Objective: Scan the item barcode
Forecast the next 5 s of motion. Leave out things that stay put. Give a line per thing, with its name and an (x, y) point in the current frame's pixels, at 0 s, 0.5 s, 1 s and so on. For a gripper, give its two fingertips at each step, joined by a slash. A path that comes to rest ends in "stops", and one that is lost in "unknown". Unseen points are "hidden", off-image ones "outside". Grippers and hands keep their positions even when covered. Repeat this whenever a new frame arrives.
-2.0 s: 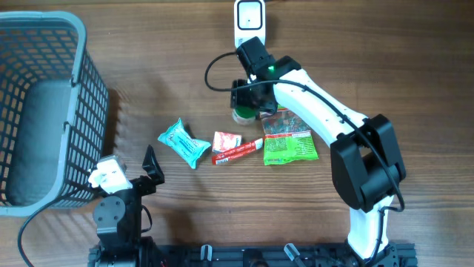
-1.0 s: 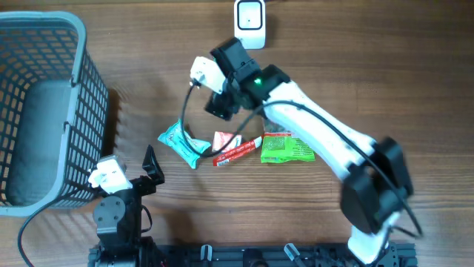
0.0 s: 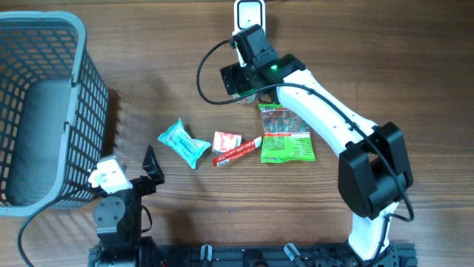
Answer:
white jar with green lid: (244, 92) (245, 91) (252, 96) hidden (260, 94) (260, 94) (260, 94) (262, 96) (267, 101) (247, 114) (243, 118)
red stick sachet: (238, 151) (238, 151) (238, 154) (244, 164) stops
robot's right gripper: (228, 79)/(260, 66) (233, 93)/(255, 84) (244, 106)/(258, 90) (257, 105)/(266, 70) (218, 87)/(254, 85) (247, 78)/(255, 112) (260, 72)/(264, 105) (252, 87)/(261, 106) (256, 106)/(277, 107) (228, 122)/(250, 111) (229, 125)/(260, 111)

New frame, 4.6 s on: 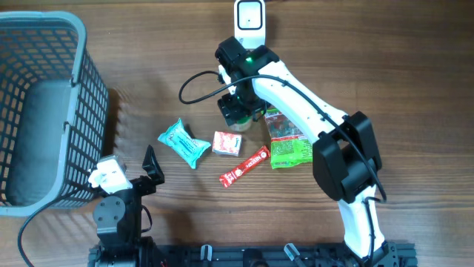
white jar with green lid: (241, 117) (243, 118) (243, 118) (241, 122) (230, 110) hidden hidden hidden (394, 16) (407, 34) (423, 55)
robot's right gripper: (229, 121)/(251, 111) (231, 121)/(261, 107) (229, 124)/(258, 111) (230, 126)/(250, 120) (214, 109)/(236, 120) (218, 63)/(242, 70) outside outside outside (450, 71)/(473, 80) (460, 40)/outside

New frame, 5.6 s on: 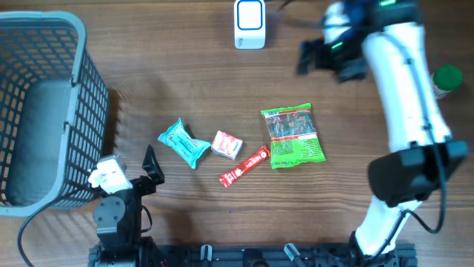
green candy bag: (293, 136) (288, 139) (257, 117) (209, 70) (199, 75) (204, 101) (234, 116) (249, 119) (250, 133) (247, 138) (241, 111)
red stick sachet: (245, 166) (245, 166) (245, 166) (245, 166) (245, 166) (245, 166) (245, 166) (245, 167) (246, 172) (247, 179) (247, 179)
small red and white packet: (227, 145) (227, 145) (227, 145) (227, 145) (227, 145) (227, 145) (227, 145) (226, 146) (219, 157) (209, 171) (209, 171)
robot's right gripper: (294, 78)/(332, 81) (279, 139)/(306, 135) (253, 138)/(254, 138) (197, 77)/(196, 76) (182, 82)/(181, 80) (197, 114)/(196, 112) (225, 113)/(230, 114) (244, 95)/(244, 95) (230, 156)/(230, 156) (247, 137)/(256, 135) (240, 99)/(271, 89)

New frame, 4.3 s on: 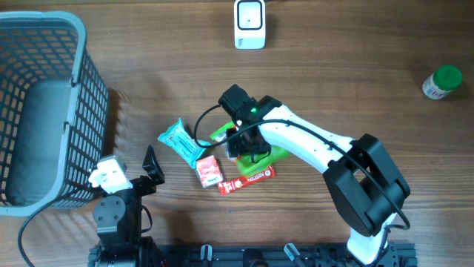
green candy bag: (250, 148) (243, 122) (239, 103) (238, 102) (236, 101) (232, 90) (244, 45) hidden hidden (208, 22) (215, 11)
robot's right gripper: (233, 153)/(248, 152) (250, 98)/(270, 92) (224, 78)/(256, 77) (242, 87)/(262, 116) (246, 93)/(261, 115) (249, 99)/(250, 99) (248, 50)/(248, 50) (237, 0)/outside outside (219, 22)/(219, 21) (231, 1)/(231, 1)

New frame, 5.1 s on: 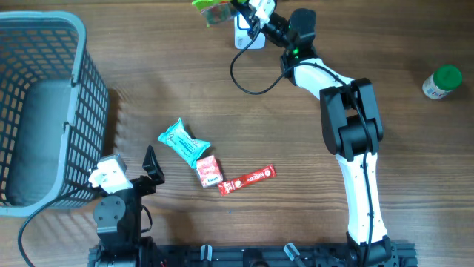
green candy bag: (218, 7) (222, 16) (202, 20) (187, 24) hidden hidden hidden (471, 121) stops
red stick sachet: (247, 179) (247, 179) (247, 179) (247, 179) (247, 179) (247, 179) (247, 179) (247, 179) (244, 177) (248, 171) (221, 131)
robot's right gripper: outside (225, 14)/(225, 14) (221, 42)/(221, 42) (191, 17)/(191, 17) (463, 98)/(464, 98) (410, 55)/(433, 87) (249, 140)/(272, 165) (242, 179)/(256, 199) (238, 180)/(238, 181) (242, 175)/(242, 175) (207, 123)/(207, 123)

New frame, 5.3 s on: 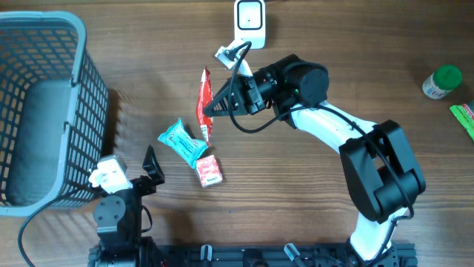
red stick sachet: (205, 106) hidden hidden (259, 27) (315, 32) (370, 37) (404, 40) hidden (422, 65) stops
teal wipes packet: (184, 143) (184, 143) (184, 143) (184, 143) (184, 143) (184, 143) (184, 143) (184, 143) (187, 141) (197, 130) (214, 105)
robot's right gripper: (206, 114)/(206, 114) (225, 76)/(225, 76) outside (266, 24)/(267, 24) (256, 36)/(256, 36) (314, 26)/(314, 26) (436, 45)/(436, 47) (318, 28)/(342, 52) (177, 136)/(203, 119) (202, 128)/(202, 129) (220, 100)/(220, 101)

